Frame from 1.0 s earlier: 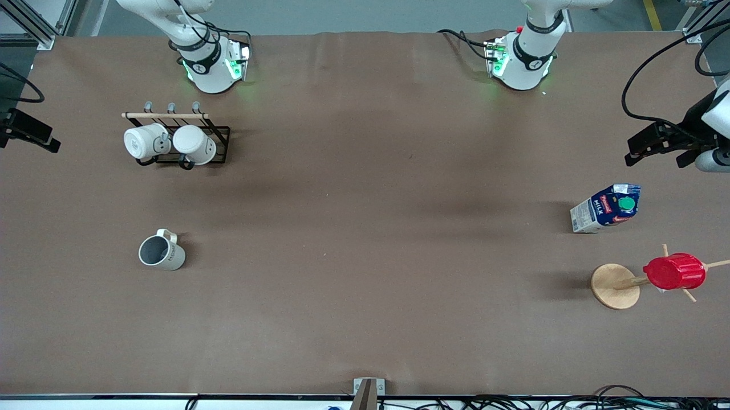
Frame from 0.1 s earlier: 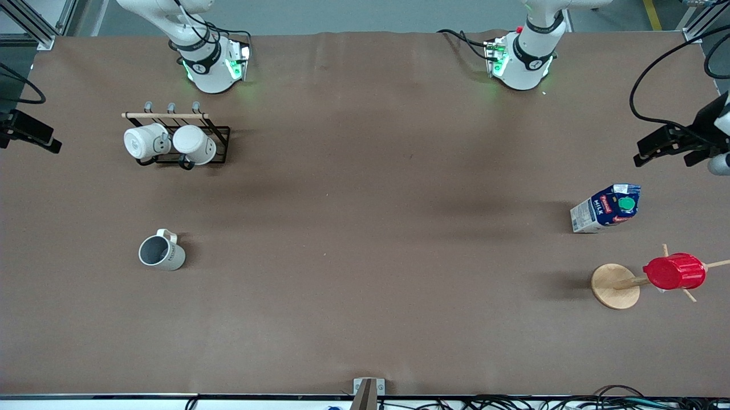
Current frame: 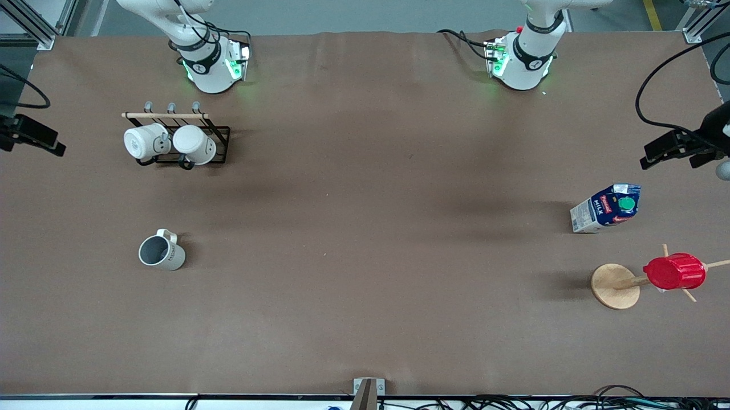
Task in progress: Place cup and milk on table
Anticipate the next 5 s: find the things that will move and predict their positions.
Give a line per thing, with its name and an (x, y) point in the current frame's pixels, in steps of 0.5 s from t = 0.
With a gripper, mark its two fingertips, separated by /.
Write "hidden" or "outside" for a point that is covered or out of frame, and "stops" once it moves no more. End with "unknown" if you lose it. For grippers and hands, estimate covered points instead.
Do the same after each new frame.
grey mug: (162, 251) (162, 251) (162, 251) (162, 251) (163, 250) (171, 244) (180, 239) (257, 220) (329, 205) (356, 212) (361, 213)
blue and white milk carton: (606, 208) (606, 208) (606, 208) (606, 208) (606, 208) (613, 208) (620, 208) (599, 216) (559, 227) (494, 230) (446, 228)
robot's left gripper: (644, 166)/(690, 165) (646, 193)/(687, 189) (622, 213)/(659, 209) (611, 213)/(645, 209) (610, 209)/(643, 206) (619, 209)/(633, 208) (633, 208)/(648, 208) (613, 215)/(628, 217) (569, 225)/(584, 228) (503, 228)/(518, 229) (451, 225)/(465, 226)
robot's right gripper: (15, 147)/(62, 151) (60, 201)/(102, 203) (97, 249)/(133, 245) (118, 259)/(152, 254) (130, 258)/(158, 254) (145, 257)/(151, 256) (153, 246)/(155, 246) (244, 223)/(245, 223) (313, 207)/(315, 207) (342, 215)/(343, 215) (345, 215)/(352, 214)

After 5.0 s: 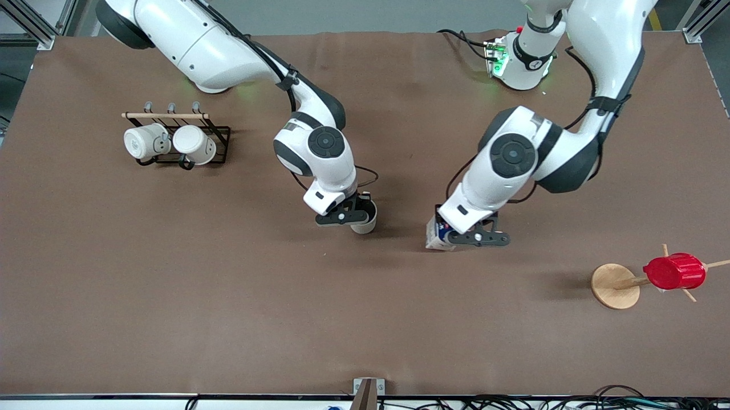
blue and white milk carton: (444, 228) (408, 217) (398, 210) (399, 208) (398, 202) (399, 202) (403, 206) stops
robot's left gripper: (449, 225)/(463, 225) (412, 215)/(425, 215) (399, 210)/(413, 211) (400, 206)/(413, 207) (397, 201)/(410, 202) (399, 201)/(412, 202) (401, 205)/(415, 206) (394, 210)/(430, 210) (453, 207)/(493, 204) (563, 181)/(606, 182) (602, 161)/(646, 159)
robot's right gripper: (345, 215)/(353, 214) (318, 219)/(350, 219) (201, 209)/(242, 219) (72, 177)/(115, 186) (49, 160)/(93, 168) stops

